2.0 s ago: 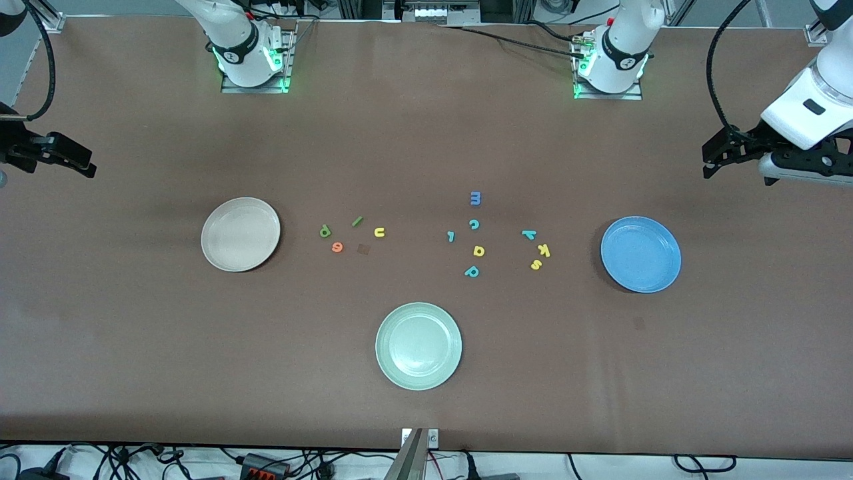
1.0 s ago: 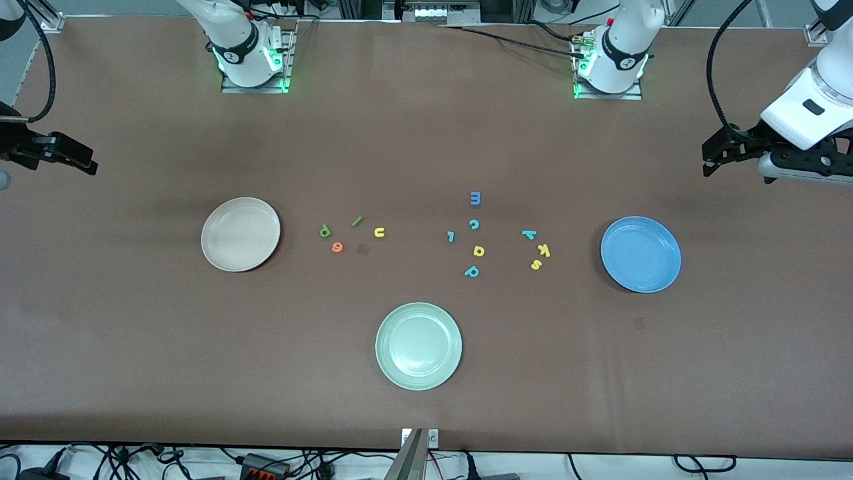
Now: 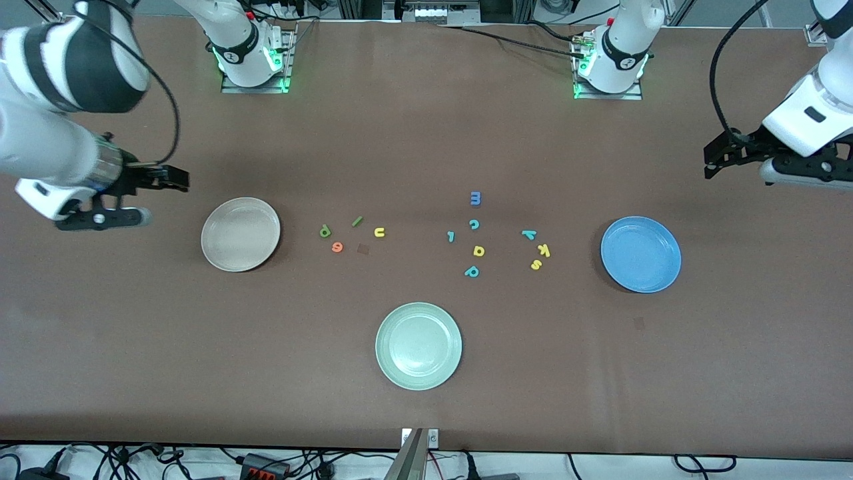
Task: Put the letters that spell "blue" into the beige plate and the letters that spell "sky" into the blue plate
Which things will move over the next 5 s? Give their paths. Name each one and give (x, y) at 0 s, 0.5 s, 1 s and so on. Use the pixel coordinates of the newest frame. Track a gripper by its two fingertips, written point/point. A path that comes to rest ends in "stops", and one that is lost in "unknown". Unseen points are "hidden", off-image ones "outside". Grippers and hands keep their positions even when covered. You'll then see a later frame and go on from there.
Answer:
green letter b: (325, 231) (325, 231) (325, 231) (325, 231) (325, 231) (325, 231) (325, 231) hidden hidden hidden (237, 232)
yellow letter k: (544, 249) (544, 249) (544, 249) hidden hidden hidden hidden hidden hidden (644, 253) (644, 253)
robot's left gripper: (708, 175)/(763, 181) (655, 192)/(701, 200) (582, 233)/(622, 235) (536, 241)/(572, 240) (535, 248)/(559, 247) (535, 250)/(554, 250) (543, 249)/(552, 248) (612, 254)/(622, 253) (630, 255)/(650, 255) (545, 247)/(582, 245) (523, 258)/(556, 258)
robot's right gripper: (136, 190)/(182, 187) (214, 207)/(255, 203) (271, 227)/(307, 222) (293, 231)/(326, 219) (304, 240)/(335, 226) (315, 239)/(337, 229) (323, 237)/(332, 232) (253, 242)/(263, 239) (224, 230)/(234, 229) (232, 238)/(261, 235) (306, 218)/(340, 226)

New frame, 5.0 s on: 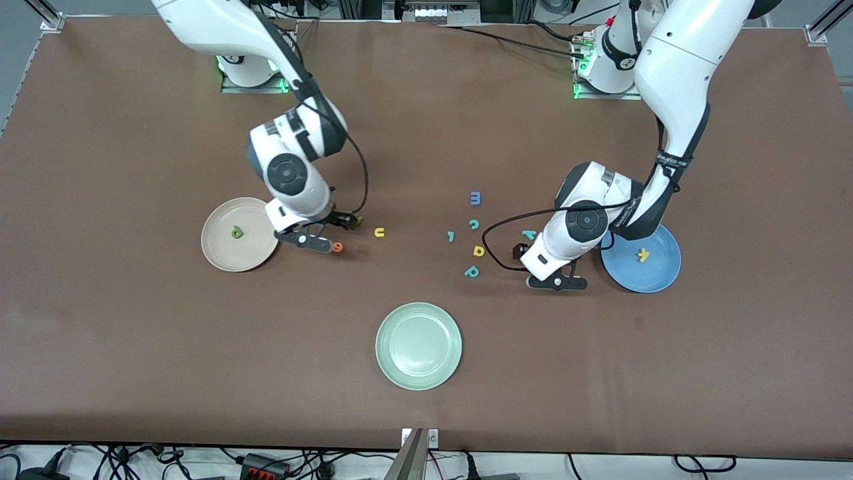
green letter l: (357, 221) hidden hidden hidden hidden hidden hidden hidden (251, 227) stops
robot's left gripper: (523, 258)/(556, 259) (523, 262)/(548, 264) (530, 264)/(543, 265) (545, 263)/(556, 263) (618, 260)/(629, 261) (615, 252)/(640, 253) (543, 236)/(578, 228) (518, 230)/(547, 223) (519, 233)/(542, 229) (529, 235)/(535, 234) (534, 238)/(539, 238)
robot's right gripper: (313, 217)/(346, 226) (340, 215)/(367, 232) (352, 217)/(366, 229) (356, 225)/(359, 227) (287, 226)/(290, 227) (257, 218)/(260, 219) (246, 225)/(254, 227) (250, 237)/(282, 243) (317, 231)/(353, 228) (362, 231)/(394, 224) (365, 231)/(388, 226)

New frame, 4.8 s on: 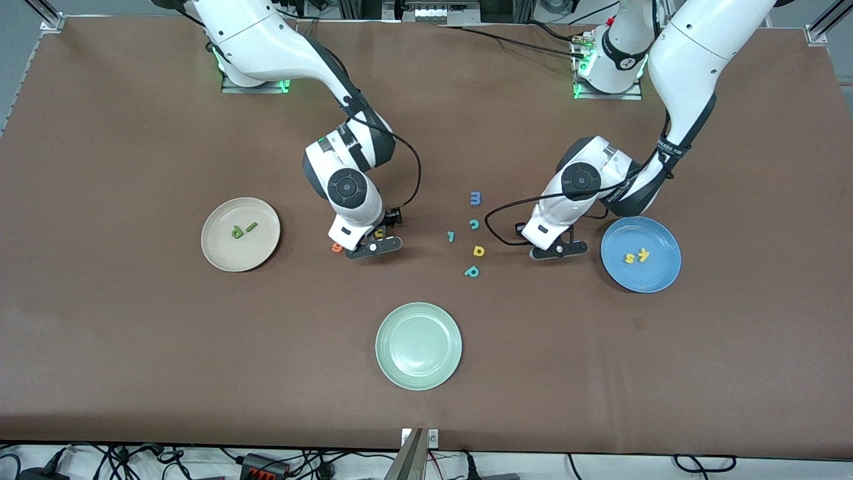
yellow letter u: (380, 232) (379, 233) (378, 234) (374, 244) (372, 253) (372, 253) (372, 253) (372, 253) (372, 253) (373, 255) (359, 261)
robot's left gripper: (531, 236)/(536, 236) (544, 240)/(549, 240) (604, 251)/(610, 251) (630, 253)/(650, 255) (636, 249)/(677, 253) (672, 216)/(722, 219) (725, 191)/(780, 197) (712, 180)/(767, 185) stops
robot's right gripper: (364, 231)/(391, 225) (368, 231)/(385, 228) (371, 231)/(380, 230) (363, 238)/(370, 237) (320, 243)/(328, 243) (352, 243)/(360, 242) (353, 251)/(373, 250) (362, 253)/(382, 252) (364, 253)/(382, 252) (369, 253)/(379, 252) (363, 257)/(373, 257)

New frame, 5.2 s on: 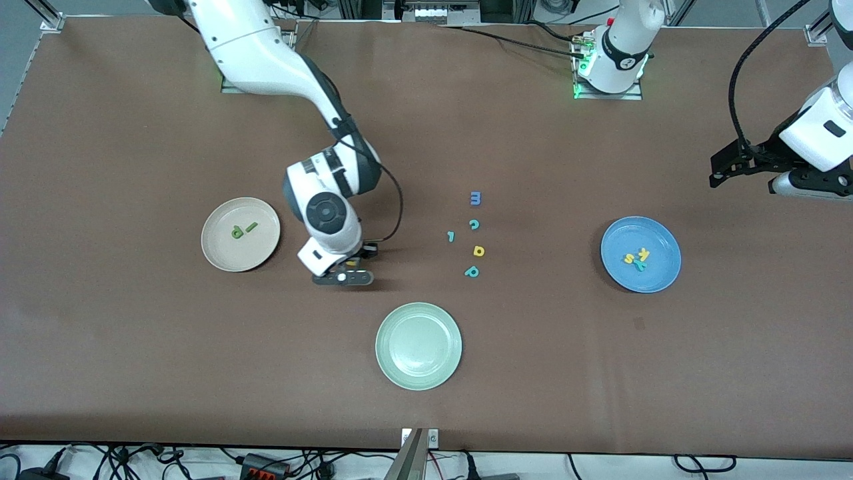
yellow letter u: (350, 264) (273, 248) (239, 240) (245, 232) (254, 225) (261, 220) stops
robot's right gripper: (347, 258)/(357, 258) (280, 235)/(290, 236) (252, 216)/(261, 216) (243, 221)/(268, 223) (279, 247)/(316, 244) (329, 243)/(356, 244) (322, 247)/(347, 249) stops

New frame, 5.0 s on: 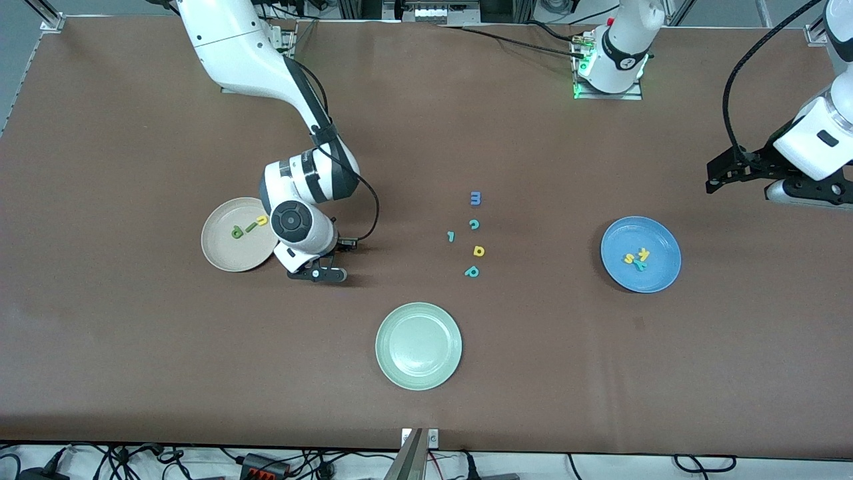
robot's right gripper: (327, 246)/(345, 248) (329, 247)/(344, 248) (328, 250)/(338, 250) (259, 247)/(270, 249) (221, 235)/(231, 236) (211, 236)/(238, 239) (165, 229)/(207, 231) (116, 234)/(163, 238) (31, 209)/(85, 212) (17, 201)/(71, 205) (16, 198)/(69, 201)

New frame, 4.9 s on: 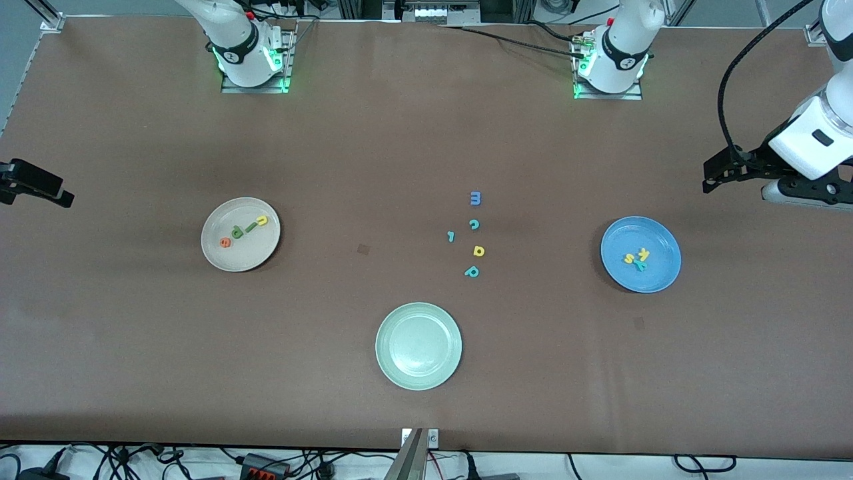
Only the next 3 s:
robot's right gripper: (18, 199)/(70, 202) (31, 186)/(82, 189) (50, 165)/(101, 167) (54, 168)/(106, 169) (49, 169)/(103, 171) (41, 170)/(94, 173) (41, 170)/(94, 173)

